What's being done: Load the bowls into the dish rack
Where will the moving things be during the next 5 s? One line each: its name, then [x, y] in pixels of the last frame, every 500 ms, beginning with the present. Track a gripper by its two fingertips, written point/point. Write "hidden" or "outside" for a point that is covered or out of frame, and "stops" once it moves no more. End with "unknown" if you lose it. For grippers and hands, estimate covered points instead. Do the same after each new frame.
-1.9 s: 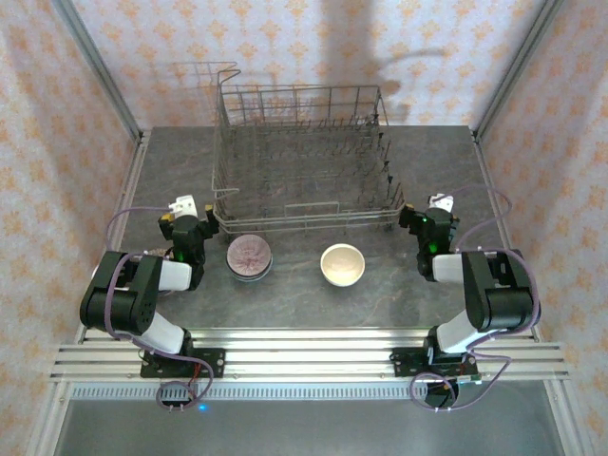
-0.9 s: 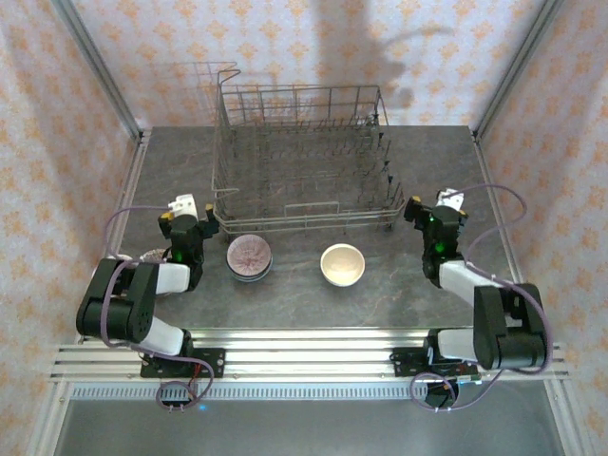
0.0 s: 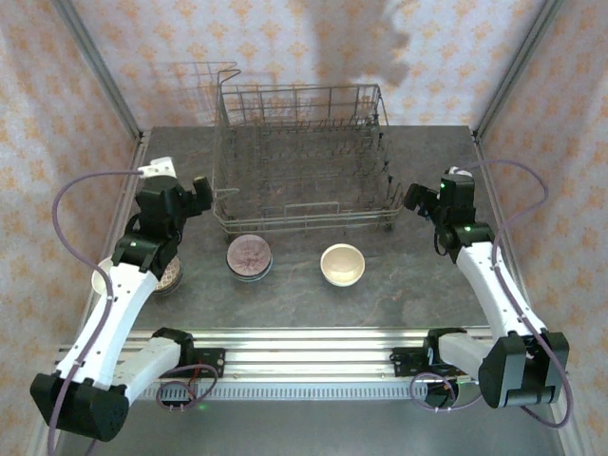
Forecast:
cream bowl: [342, 265] [342, 265] [342, 265] [342, 265] [342, 265] [345, 267] [348, 263] [354, 241] [356, 225] [355, 219] [356, 218]
robot's left gripper: [158, 190]/[197, 181] [222, 216]/[255, 214] [286, 251]/[313, 256] [304, 260]/[330, 262] [314, 265]/[332, 265] [323, 265]/[329, 265] [328, 266]/[330, 266] [342, 225]/[343, 225] [332, 215]/[333, 215] [332, 210]/[333, 210] [333, 209]/[334, 209]
robot's right gripper: [416, 193]/[448, 205] [410, 215]/[439, 227] [410, 229]/[434, 240] [409, 235]/[430, 245] [410, 238]/[429, 246] [409, 239]/[425, 247] [401, 235]/[416, 242] [385, 217]/[400, 221] [385, 219]/[398, 222] stops

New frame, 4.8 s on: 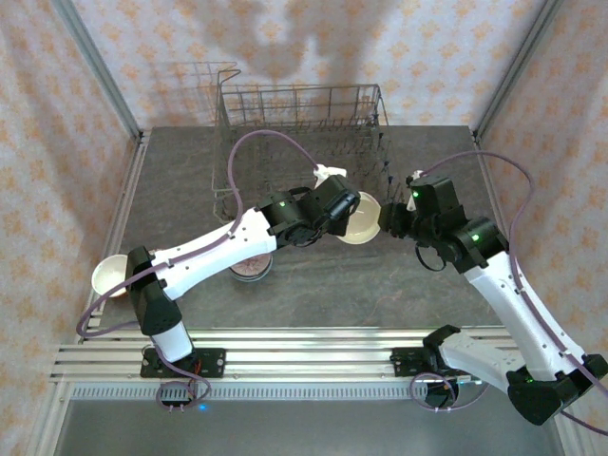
cream bowl: [356, 218] [359, 219] [364, 219] [364, 220] [366, 220] [373, 199] [366, 159] hidden [376, 141] [382, 146] [386, 154]
wire dish rack: [305, 158] [305, 158] [305, 158] [305, 158] [305, 158] [305, 158] [305, 158] [305, 158] [306, 158] [314, 159] [323, 160]
robot's left gripper: [333, 209]/[334, 209] [337, 212]/[338, 213] [342, 210]/[343, 210] [342, 210]/[344, 210] [336, 207]/[354, 211] [296, 173]/[325, 175] [211, 148]/[239, 138] [168, 168]/[191, 153] [183, 197]/[202, 185] [197, 200]/[217, 191] [221, 217]/[240, 210]
robot's right gripper: [384, 215]/[397, 217] [383, 213]/[398, 216] [383, 219]/[393, 220] [386, 219]/[388, 219] [387, 220]/[388, 220] [398, 202]/[399, 202] [392, 162]/[392, 162] [387, 145]/[387, 145] [384, 138]/[384, 138] [395, 147]/[395, 147] [403, 148]/[404, 148]

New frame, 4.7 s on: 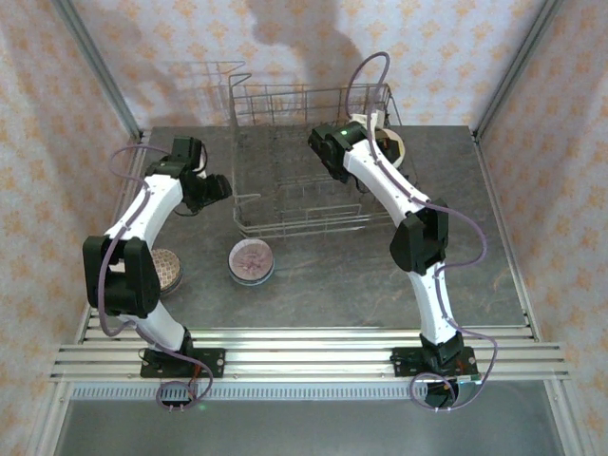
cream bowl: [386, 150] [387, 156] [388, 160] [391, 159] [397, 155] [402, 154] [399, 159] [395, 162] [390, 167] [391, 168] hidden
robot's left gripper: [208, 203]/[227, 195] [222, 219]/[240, 211] [223, 219]/[241, 211] [222, 219]/[241, 210] [222, 219]/[241, 211] [222, 220]/[241, 211] [223, 220]/[241, 211] [223, 220]/[241, 211] [223, 219]/[241, 210] [225, 217]/[243, 208] [226, 213]/[244, 205]
robot's right gripper: [399, 147]/[399, 147] [404, 149]/[404, 149] [399, 157]/[400, 157] [400, 157]/[400, 157] [413, 148]/[413, 148] [414, 148]/[414, 148] [410, 154]/[410, 154] [401, 158]/[406, 156] [394, 171]/[404, 164] [392, 173]/[411, 161] [388, 175]/[412, 162]

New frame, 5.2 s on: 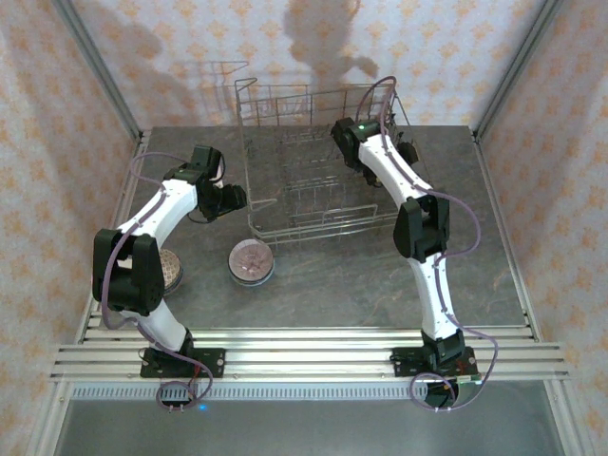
wire dish rack: [331, 162] [331, 162] [331, 162] [331, 162] [332, 162] [337, 162] [342, 161] stops
robot's left gripper: [226, 213]/[244, 205] [226, 213]/[244, 205] [226, 213]/[244, 205] [226, 213]/[244, 205] [225, 212]/[244, 205] [232, 212]/[250, 205] [236, 206]/[255, 199] [217, 198]/[238, 192] [209, 257]/[226, 254] [222, 250]/[236, 250] [229, 250]/[241, 251]
robot's right gripper: [386, 175]/[412, 161] [383, 175]/[408, 161] [382, 174]/[408, 159] [381, 176]/[409, 163] [380, 176]/[409, 165] [335, 167]/[365, 159] [340, 150]/[372, 145] [361, 165]/[395, 160] [368, 182]/[402, 178] [369, 186]/[401, 184] [365, 187]/[396, 185]

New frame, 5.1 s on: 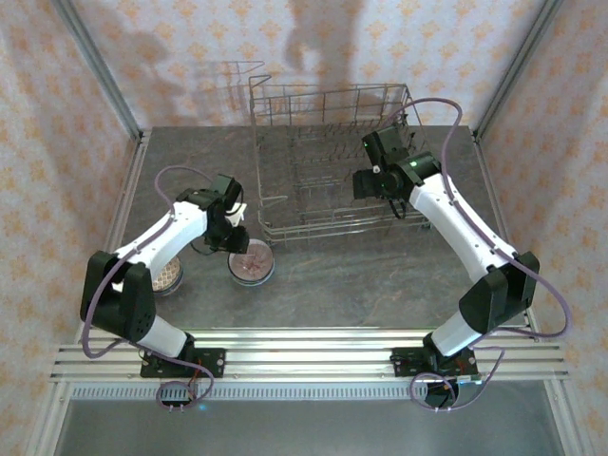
robot's right gripper: [363, 188]/[394, 185] [361, 188]/[391, 186] [359, 189]/[388, 186] [358, 189]/[387, 186] [357, 189]/[386, 186] [356, 190]/[385, 187] stops

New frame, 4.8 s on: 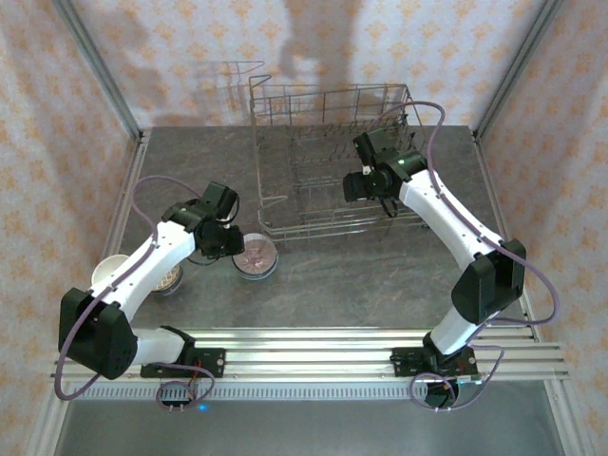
robot's right gripper: [353, 191]/[382, 187] [352, 191]/[381, 187] [352, 191]/[381, 187] [352, 192]/[381, 188] [352, 192]/[381, 189] [345, 196]/[373, 191] [340, 199]/[368, 193] [340, 198]/[367, 192] [340, 200]/[367, 194] [340, 200]/[367, 195] [333, 203]/[359, 197]

